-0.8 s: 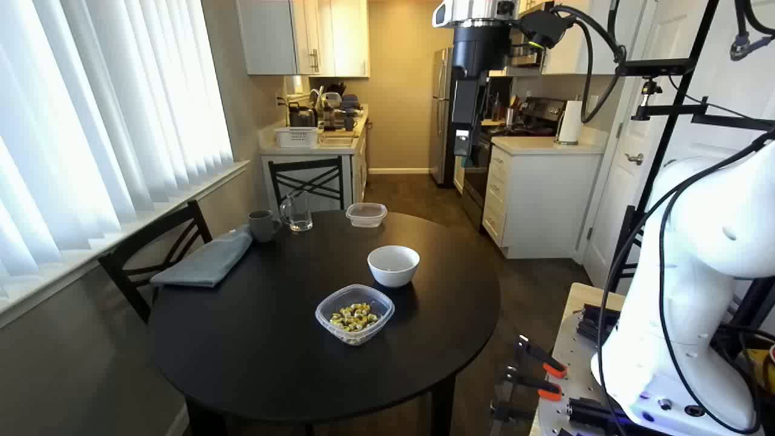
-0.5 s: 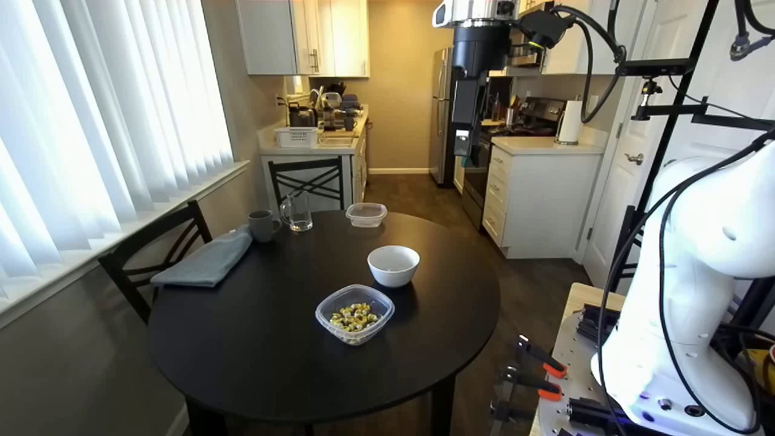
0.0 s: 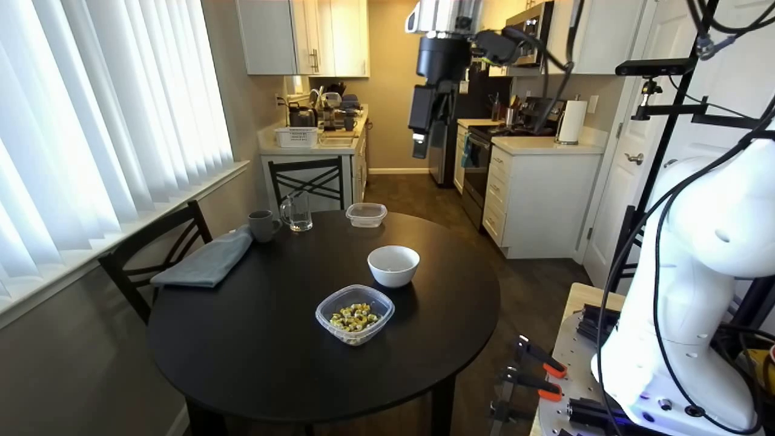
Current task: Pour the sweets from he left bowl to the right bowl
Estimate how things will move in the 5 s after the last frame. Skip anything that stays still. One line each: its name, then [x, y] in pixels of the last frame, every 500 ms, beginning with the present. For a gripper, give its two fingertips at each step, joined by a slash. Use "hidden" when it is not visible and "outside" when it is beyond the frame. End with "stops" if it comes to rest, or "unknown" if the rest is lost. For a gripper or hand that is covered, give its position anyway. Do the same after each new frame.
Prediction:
clear plastic bowl: [355, 314] [355, 314] [355, 314] [355, 314] [355, 314] [354, 314] [353, 315] [350, 317] [346, 321] [343, 329] [338, 317]
gold-wrapped sweets: [354, 319] [354, 319] [354, 319] [354, 319] [354, 319] [353, 319] [352, 320] [351, 322] [348, 327] [346, 335] [340, 324]
gripper: [437, 146]/[420, 157] [397, 187]/[371, 201] [404, 248]/[384, 270] [406, 286]/[390, 312] [401, 285]/[384, 311] [391, 297]/[372, 320] [383, 294]/[364, 314] [382, 300]/[370, 313] [377, 306]/[373, 310] [369, 311]/[368, 312] [368, 311]/[366, 312]

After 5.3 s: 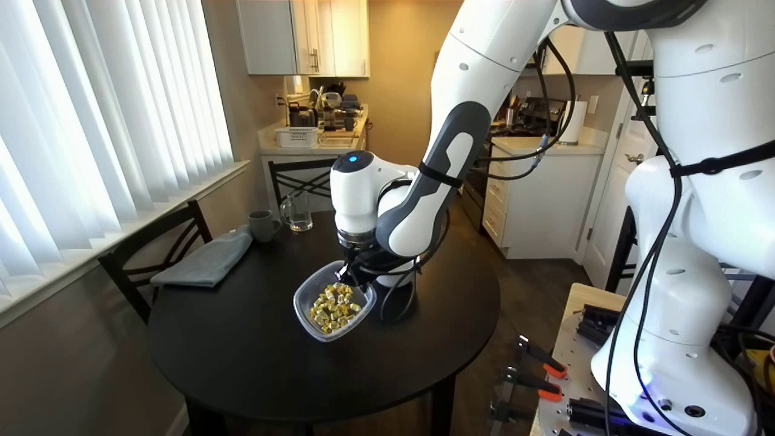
clear plastic bowl: [334, 300] [355, 269] [381, 233] [398, 220] [407, 223] [408, 222] [413, 217] [415, 215] stops
gold-wrapped sweets: [334, 308] [356, 275] [385, 235] [398, 221] [407, 225] [407, 226] [411, 221] [411, 221] [404, 229] [393, 255] [391, 268]
gripper: [366, 290]/[364, 291] [384, 255]/[382, 256] [407, 217]/[406, 218] [421, 201]/[420, 202] [427, 207]/[426, 208] [426, 206]/[425, 207] [431, 199]/[430, 200] [430, 198]/[429, 199] [423, 198]/[422, 199] stops

